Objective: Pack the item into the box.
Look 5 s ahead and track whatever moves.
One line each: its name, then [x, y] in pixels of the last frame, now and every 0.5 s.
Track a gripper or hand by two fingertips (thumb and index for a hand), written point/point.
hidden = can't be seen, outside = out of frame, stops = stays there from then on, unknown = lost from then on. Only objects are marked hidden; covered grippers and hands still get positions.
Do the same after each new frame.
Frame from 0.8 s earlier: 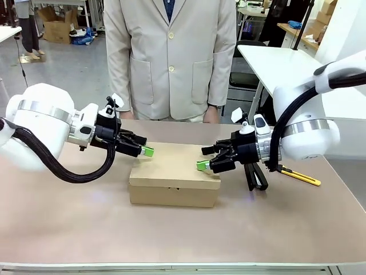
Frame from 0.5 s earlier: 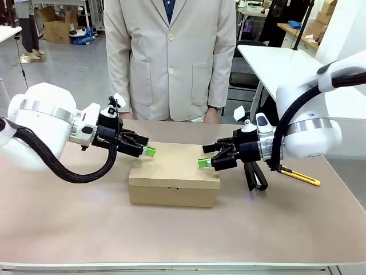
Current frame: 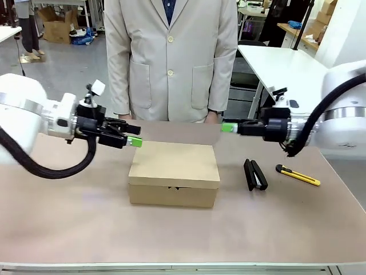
brown cardboard box: [174, 174] [174, 174] [174, 174] [174, 174] [174, 174] [174, 174] [177, 164] [179, 156] [180, 154] stops
hand on the left: [133, 132]/[130, 140] [134, 132]/[130, 140] [134, 132]/[130, 140] [137, 131]/[134, 139] [142, 130]/[138, 138] [130, 128]/[130, 140] [148, 116]/[151, 132] [148, 135]/[161, 154] [128, 158]/[150, 181] [150, 116]/[134, 131] [148, 120]/[150, 127]
hand on the right: [204, 130]/[207, 138] [204, 130]/[207, 138] [204, 129]/[207, 137] [207, 129]/[209, 137] [210, 129]/[213, 137] [223, 129]/[223, 142] [221, 152]/[210, 163] [189, 132]/[181, 146] [178, 104]/[183, 119] [205, 121]/[218, 139] [198, 133]/[214, 141]
robot's left gripper: [141, 144]/[141, 131] [139, 145]/[139, 133] [84, 135]/[91, 141] [36, 121]/[49, 136] [50, 124]/[61, 138] stops
robot's right gripper: [222, 124]/[222, 126] [224, 125]/[227, 123] [288, 148]/[300, 131] [313, 149]/[323, 132] stops

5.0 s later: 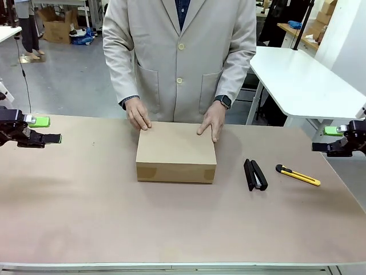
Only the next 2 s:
hand on the left: [148, 120]/[150, 127] [146, 114]/[145, 119] [144, 108]/[141, 111] [141, 127]/[137, 133] [137, 131]/[133, 139]
hand on the right: [198, 133]/[214, 141] [198, 122]/[209, 127] [198, 111]/[203, 114] [205, 125]/[208, 132] [207, 129]/[210, 137]

